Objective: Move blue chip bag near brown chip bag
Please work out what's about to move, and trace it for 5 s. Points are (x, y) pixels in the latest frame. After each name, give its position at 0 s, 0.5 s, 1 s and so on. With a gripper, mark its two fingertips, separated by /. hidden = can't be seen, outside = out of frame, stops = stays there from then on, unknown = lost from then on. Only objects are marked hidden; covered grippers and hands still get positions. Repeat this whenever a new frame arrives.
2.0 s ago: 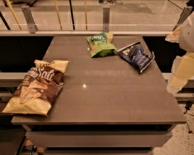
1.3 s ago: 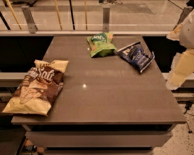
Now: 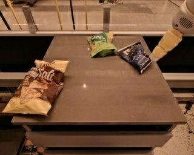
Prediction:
robot gripper: (152, 59)/(177, 31) (146, 55)/(174, 33) (141, 54)/(170, 36) (137, 55)/(164, 39) (135, 56)/(158, 41) (135, 60)/(155, 46) (133, 60)/(155, 47) (131, 64)/(150, 52) (130, 65)/(147, 54) (131, 65)/(146, 55) (132, 64)/(144, 56)

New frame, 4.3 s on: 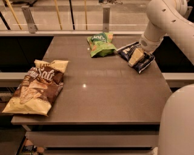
blue chip bag: (137, 57) (137, 56) (138, 56) (139, 54) (139, 52) (140, 51) (138, 53) (133, 56) (133, 56) (130, 56) (125, 58)
robot gripper: (130, 65)/(146, 55) (132, 64)/(145, 56) (133, 63)/(143, 57) (134, 62)/(142, 57) (137, 59)/(142, 55) (137, 58)/(143, 54) (135, 61)/(140, 57) (130, 64)/(136, 60) (130, 64)/(135, 60) (129, 65)/(134, 60) (124, 67)/(129, 62)

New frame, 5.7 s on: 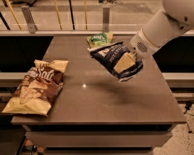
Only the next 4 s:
blue chip bag: (117, 61) (109, 65) (100, 69) (93, 74) (89, 78) (87, 78) (85, 79) stops
robot gripper: (116, 71)/(122, 65) (109, 75)/(114, 69) (100, 79)/(105, 73) (94, 84)/(99, 79) (90, 88)/(95, 83) (88, 88)/(93, 83) (87, 88)/(92, 83) (86, 89)/(93, 83) (85, 90)/(93, 83)

